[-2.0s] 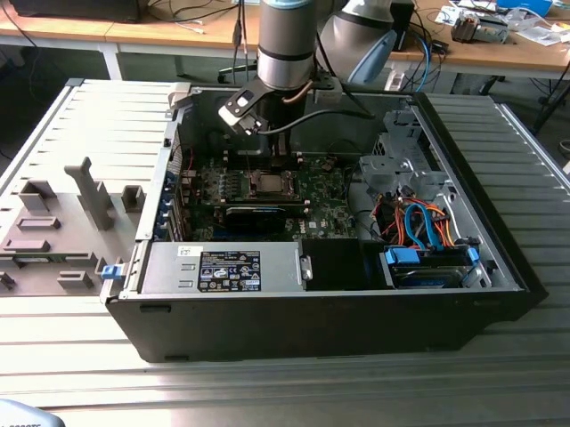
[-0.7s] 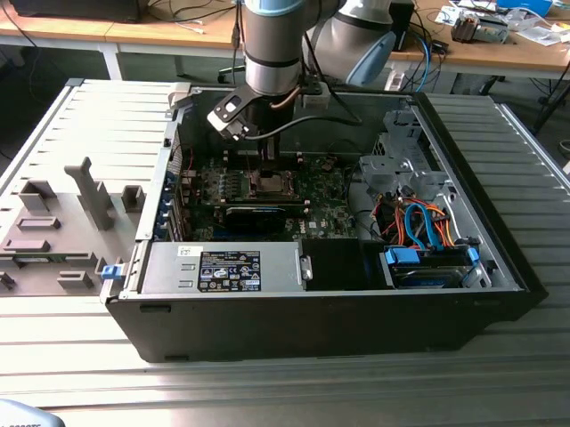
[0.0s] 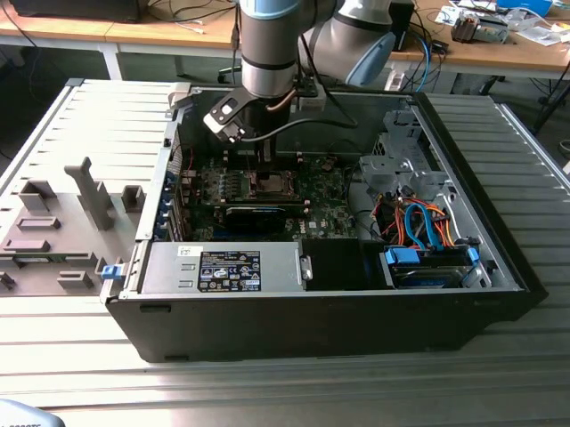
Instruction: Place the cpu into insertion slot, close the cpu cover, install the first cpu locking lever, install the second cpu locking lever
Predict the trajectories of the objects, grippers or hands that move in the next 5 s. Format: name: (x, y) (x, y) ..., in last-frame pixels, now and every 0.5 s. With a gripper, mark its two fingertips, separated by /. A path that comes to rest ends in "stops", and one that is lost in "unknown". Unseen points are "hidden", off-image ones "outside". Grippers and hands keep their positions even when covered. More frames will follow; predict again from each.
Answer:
metal CPU socket cover: (254, 179) (255, 179) (258, 180) (262, 181) (267, 182) stops
gripper: (263, 180)/(263, 178) (263, 183)/(262, 181) (262, 185)/(262, 183) (264, 186)/(264, 184) (267, 183)/(267, 180) (268, 181)/(267, 179) (268, 180)/(267, 178) (268, 177)/(267, 174) (268, 174)/(268, 171) (268, 170)/(268, 168) (268, 168)/(268, 165)

